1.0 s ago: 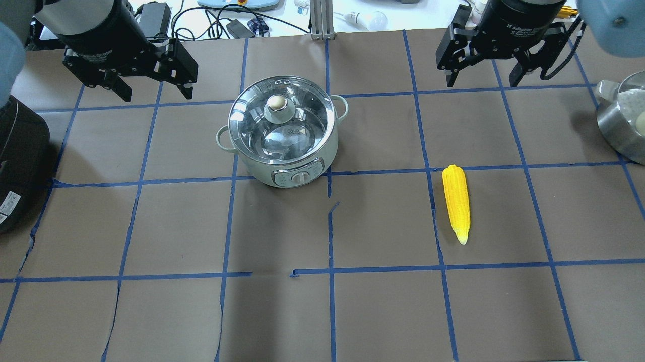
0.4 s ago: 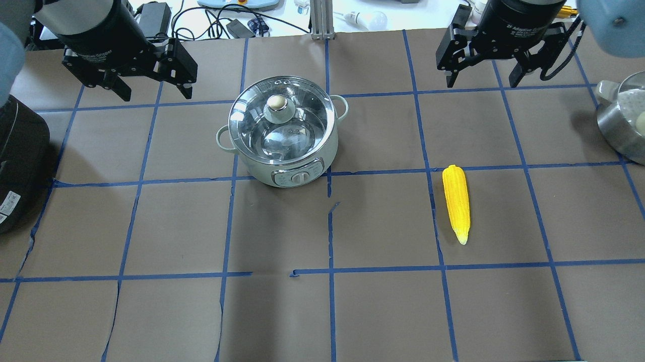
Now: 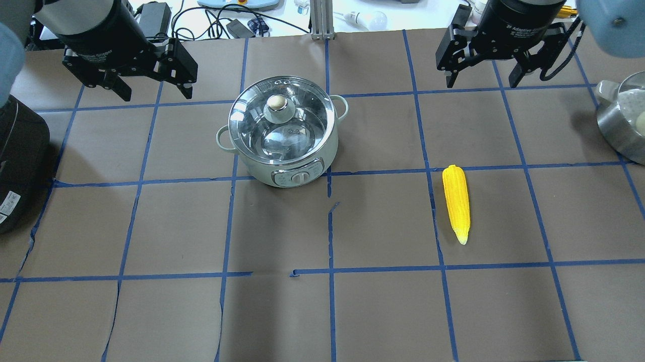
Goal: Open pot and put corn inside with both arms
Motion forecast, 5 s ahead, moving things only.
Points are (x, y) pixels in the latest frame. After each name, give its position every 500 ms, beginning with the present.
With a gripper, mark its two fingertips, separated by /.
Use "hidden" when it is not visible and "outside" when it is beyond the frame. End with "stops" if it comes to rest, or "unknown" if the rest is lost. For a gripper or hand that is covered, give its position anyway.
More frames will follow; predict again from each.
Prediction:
glass pot lid: (282, 120) (282, 120) (282, 120) (282, 120) (282, 120) (282, 120) (282, 120) (282, 119) (258, 109) (204, 105) (150, 130)
yellow corn cob: (457, 203) (457, 203) (457, 203) (457, 203) (457, 203) (457, 203) (457, 203) (457, 203) (459, 200) (451, 161) (393, 107)
robot's left gripper: (133, 97)/(188, 94) (135, 93)/(189, 90) (154, 72)/(207, 70) (223, 77)/(267, 72) (255, 92)/(294, 88) (261, 104)/(297, 99) (267, 107)/(292, 103) (268, 105)/(288, 102) (248, 95)/(269, 91) (189, 90)/(210, 87) (133, 117)/(153, 115)
robot's right gripper: (450, 83)/(508, 84) (450, 84)/(508, 84) (449, 88)/(506, 88) (442, 105)/(496, 105) (431, 142)/(477, 142) (430, 173)/(471, 173) (444, 194)/(479, 193) (443, 201)/(475, 201) (449, 198)/(467, 198) (441, 158)/(455, 157) (384, 102)/(398, 101)

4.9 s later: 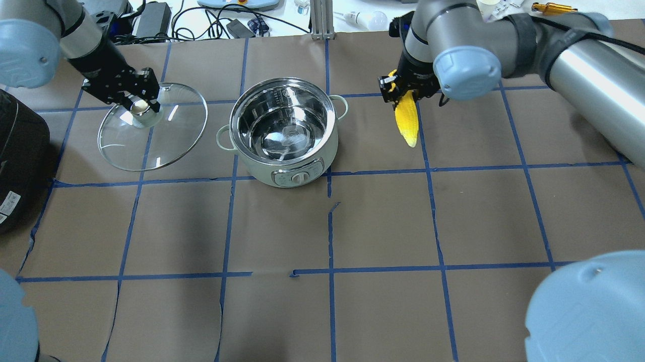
glass pot lid: (152, 127) (136, 150) (136, 166) (139, 170) stops
yellow corn cob: (404, 108) (329, 105) (285, 122) (282, 119) (282, 129) stops
robot's left gripper: (139, 112)/(159, 109) (122, 139)/(140, 137) (122, 155)/(139, 153) (125, 162)/(143, 159) (117, 160)/(145, 156) (106, 144)/(139, 140) (109, 111)/(153, 105) (134, 99)/(188, 92) stops
robot's right gripper: (394, 108)/(408, 106) (320, 99)/(334, 99) (281, 113)/(295, 114) (272, 123)/(287, 123) (263, 119)/(300, 119) (282, 96)/(324, 96) (340, 70)/(391, 73) (403, 72)/(460, 73) (414, 88)/(472, 90) stops

